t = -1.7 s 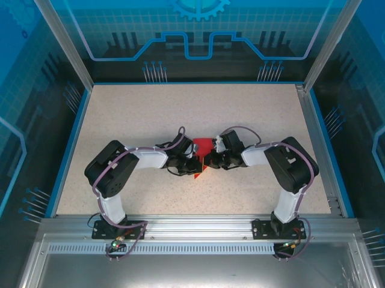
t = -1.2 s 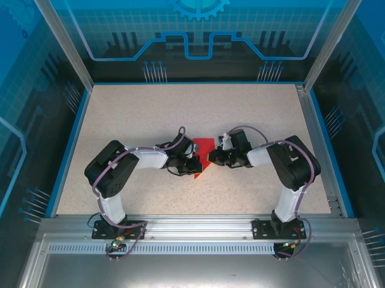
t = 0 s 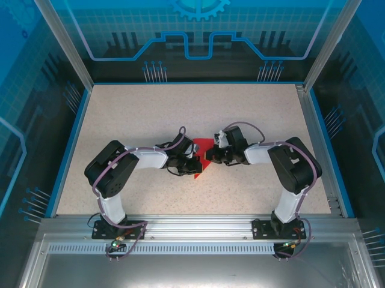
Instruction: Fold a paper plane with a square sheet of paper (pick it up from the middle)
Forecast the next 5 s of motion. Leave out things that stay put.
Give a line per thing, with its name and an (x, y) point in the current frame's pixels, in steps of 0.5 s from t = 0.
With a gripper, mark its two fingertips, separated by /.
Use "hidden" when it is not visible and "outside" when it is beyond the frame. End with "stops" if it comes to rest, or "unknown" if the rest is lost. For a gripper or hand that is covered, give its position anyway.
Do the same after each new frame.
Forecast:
robot's left gripper: (200, 172)/(200, 172) (197, 172)/(198, 172) (205, 167)/(207, 166) (199, 175)/(200, 174) (192, 181)/(193, 181) (199, 163)/(201, 162) stops
robot's right gripper: (205, 158)/(205, 158) (206, 160)/(206, 160) (206, 161)/(206, 161) (206, 160)/(206, 160) (206, 160)/(206, 160) (207, 160)/(207, 160) (207, 159)/(207, 159) (206, 158)/(206, 158) (212, 158)/(212, 158) (219, 152)/(221, 153) (215, 154)/(219, 157)

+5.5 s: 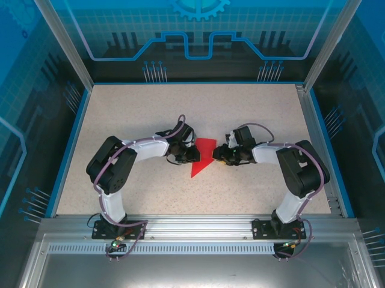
robot's right gripper: (213, 157)/(217, 159) (211, 156)/(216, 159) (209, 151)/(214, 154) (212, 154)/(217, 157) (210, 157)/(215, 160) (208, 153)/(213, 156) (209, 149)/(213, 152) (210, 153)/(215, 156) (210, 152)/(215, 154) (209, 151)/(215, 153) (210, 157)/(216, 159)

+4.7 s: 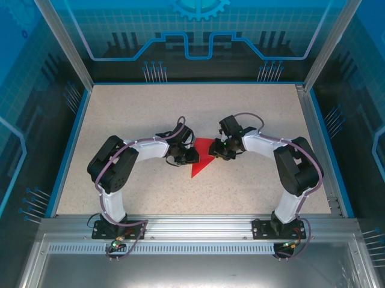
robot's left gripper: (194, 162)/(197, 162) (194, 162)/(197, 162) (194, 162)/(197, 162) (194, 162)/(197, 162) (194, 162)/(197, 162) (194, 162)/(197, 162) (194, 162)/(197, 162) (194, 158)/(202, 158) (197, 165)/(207, 167) (195, 166)/(205, 168) (195, 166)/(203, 167)
robot's right gripper: (211, 154)/(217, 156) (210, 158)/(216, 161) (208, 156)/(214, 159) (209, 155)/(215, 158) (209, 153)/(215, 155) (207, 151)/(212, 153) (206, 149)/(211, 151) stops

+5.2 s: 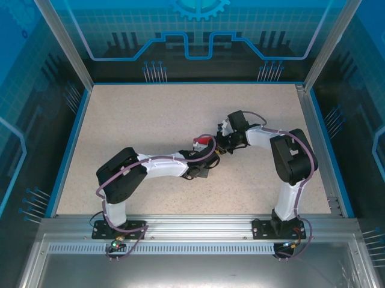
robot's right gripper: (207, 149)/(209, 150) (207, 149)/(209, 150) (208, 149)/(209, 150) (208, 149)/(208, 149) (208, 148)/(208, 149) (208, 148)/(208, 149) (213, 142)/(218, 145) (209, 150)/(210, 150) (202, 153)/(202, 153) (198, 151)/(198, 152) (196, 152)/(196, 152)

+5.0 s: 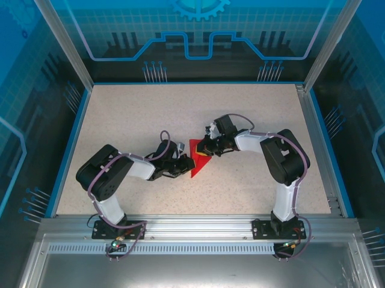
robot's right gripper: (196, 152)/(196, 152) (195, 152)/(195, 152) (200, 151)/(200, 151) (203, 153)/(203, 153) (206, 157)/(207, 157) (203, 151)/(204, 151) (199, 154)/(199, 154) stops

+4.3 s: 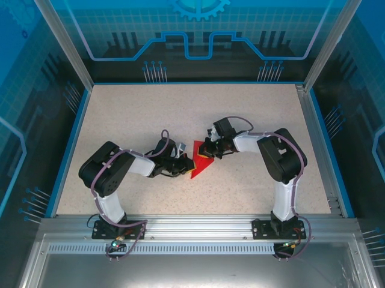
robot's left gripper: (195, 168)/(195, 168) (195, 168)/(197, 167) (195, 169)/(196, 167) (196, 169)/(196, 169) (195, 172)/(196, 171) (194, 174)/(194, 173) (194, 175)/(195, 174) (194, 176)/(194, 176) (192, 178)/(193, 178) (188, 179)/(190, 178) (197, 162)/(198, 160)

